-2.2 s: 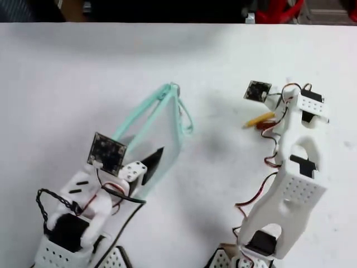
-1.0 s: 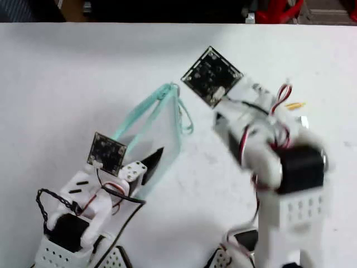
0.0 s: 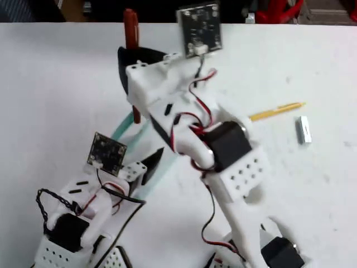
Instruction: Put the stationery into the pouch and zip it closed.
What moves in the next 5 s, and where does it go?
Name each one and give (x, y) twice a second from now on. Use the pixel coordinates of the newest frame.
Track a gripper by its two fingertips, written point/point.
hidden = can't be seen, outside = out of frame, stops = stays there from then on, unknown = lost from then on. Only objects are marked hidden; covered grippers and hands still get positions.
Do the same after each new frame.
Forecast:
red pen: (133, 66) (135, 87) hidden hidden hidden hidden hidden hidden hidden hidden hidden
right gripper: (120, 47)/(137, 47) (134, 84)/(159, 78) (171, 109)/(206, 96) (224, 131)/(251, 117) (244, 153)/(267, 138) (240, 163)/(266, 146) (239, 164)/(266, 145) (239, 164)/(266, 145) (237, 164)/(264, 145) (233, 165)/(259, 143) (231, 165)/(257, 142)

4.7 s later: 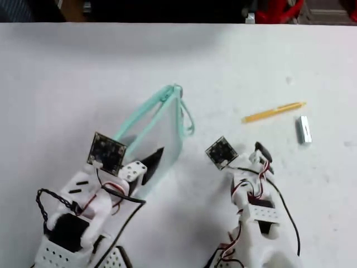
yellow pen: (274, 112) (274, 112) (274, 112) (274, 112) (274, 112) (275, 109) (281, 104) hidden (275, 112) (276, 107) (282, 84)
right gripper: (231, 165)/(257, 143) (246, 157)/(274, 141) (270, 131)/(302, 128) (271, 111)/(303, 115) (262, 113)/(291, 123) (262, 110)/(288, 120) (268, 112)/(287, 116) (266, 113)/(284, 117) (272, 110)/(280, 114) (272, 104)/(281, 108) (279, 77)/(288, 80)

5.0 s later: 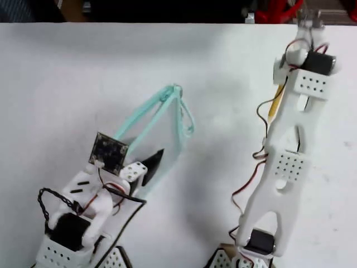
yellow pen: (282, 84) (230, 78) (177, 73) (136, 75) (136, 106) (136, 138) (137, 157) stops
left gripper: (138, 136)/(164, 149) (137, 138)/(164, 152) (136, 141)/(165, 154) (134, 142)/(165, 157) (134, 142)/(165, 157) (134, 142)/(165, 156) (134, 142)/(165, 156) (135, 143)/(163, 155) (135, 143)/(160, 153) stops
right gripper: (279, 77)/(288, 80) (224, 75)/(235, 73) (168, 72)/(182, 66) (130, 72)/(146, 61) (160, 80)/(183, 65) (190, 89)/(220, 69) (245, 99)/(279, 83) (299, 111)/(328, 108) (297, 122)/(318, 121) (282, 122)/(298, 120) (248, 102)/(263, 97)

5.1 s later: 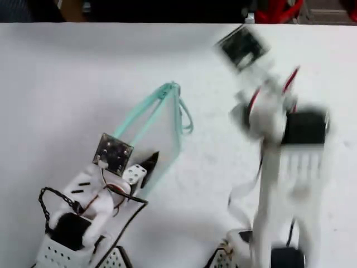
translucent pouch with teal zipper: (150, 141) (150, 141) (150, 141) (150, 141) (150, 142) (151, 142) (160, 146) (169, 150) (176, 152) (170, 147) (159, 143)
yellow pen: (137, 157) (137, 157) (137, 157) (137, 157) (137, 157) (137, 157) hidden hidden hidden (153, 157) (143, 160)
white eraser in sleeve: hidden (173, 87) (148, 76) hidden hidden hidden hidden hidden hidden hidden hidden
left gripper: (136, 143)/(159, 151) (136, 143)/(162, 154) (136, 143)/(165, 155) (136, 143)/(165, 155) (136, 143)/(164, 154) (136, 143)/(156, 150) (142, 150)/(157, 156) (149, 156)/(158, 163) (154, 159)/(159, 167) (153, 156)/(161, 165) (140, 153)/(152, 163)
right gripper: (241, 98)/(256, 93) (159, 79)/(177, 69) (137, 74)/(154, 69) (160, 85)/(180, 75) (182, 96)/(207, 81) (196, 116)/(225, 92) (197, 125)/(224, 101) (198, 134)/(224, 110) (203, 133)/(222, 114) (203, 136)/(214, 124) (189, 137)/(200, 130)

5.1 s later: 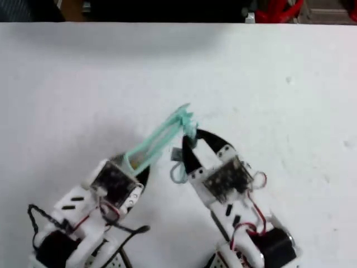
translucent pouch with teal zipper: (157, 142) (156, 142) (152, 138) (152, 138) (151, 138) (150, 138) (149, 137) (151, 138) (151, 138) (150, 140) (150, 141)
yellow pen: (141, 160) (141, 160) (137, 156) (137, 156) (137, 155) (136, 155) (135, 155) (137, 156) (137, 156) (134, 158) hidden
left gripper: (137, 152)/(150, 162) (137, 151)/(150, 164) (131, 148)/(144, 160) (131, 148)/(144, 160) (131, 148)/(144, 160) (130, 148)/(143, 159) (129, 147)/(143, 159) (131, 148)/(144, 160) (131, 148)/(144, 160) (132, 147)/(144, 159) (133, 147)/(144, 161)
right gripper: (186, 135)/(197, 130) (159, 152)/(166, 145) (158, 167)/(162, 160) (171, 137)/(200, 112) (164, 134)/(189, 113) (158, 134)/(172, 121) (147, 150)/(153, 143) (162, 157)/(170, 143) (158, 149)/(186, 109) (155, 149)/(168, 136) (141, 176)/(151, 164)

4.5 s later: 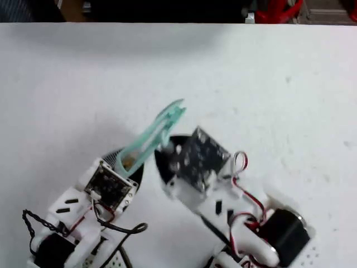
translucent pouch with teal zipper: (150, 140) (150, 141) (150, 143) (150, 143) (145, 136) (148, 127) (162, 115) (177, 103) (186, 126) (193, 157) (193, 157)
yellow pen: (134, 158) hidden hidden hidden hidden hidden hidden hidden hidden (176, 152) (176, 152)
left gripper: (132, 147)/(144, 159) (133, 147)/(144, 161) (135, 146)/(143, 162) (136, 146)/(143, 163) (127, 143)/(140, 156) (129, 135)/(144, 145) (148, 120)/(160, 129) (167, 105)/(176, 112) (174, 123)/(186, 134) (179, 150)/(194, 165) (100, 116)/(136, 109)
right gripper: (155, 149)/(168, 136) (141, 176)/(151, 164) (127, 204)/(134, 192) (118, 222)/(124, 210) (126, 200)/(140, 171) (150, 179)/(171, 145) (199, 158)/(225, 139) (248, 137)/(280, 132) (258, 136)/(291, 132) (258, 139)/(291, 135) (258, 134)/(292, 132)

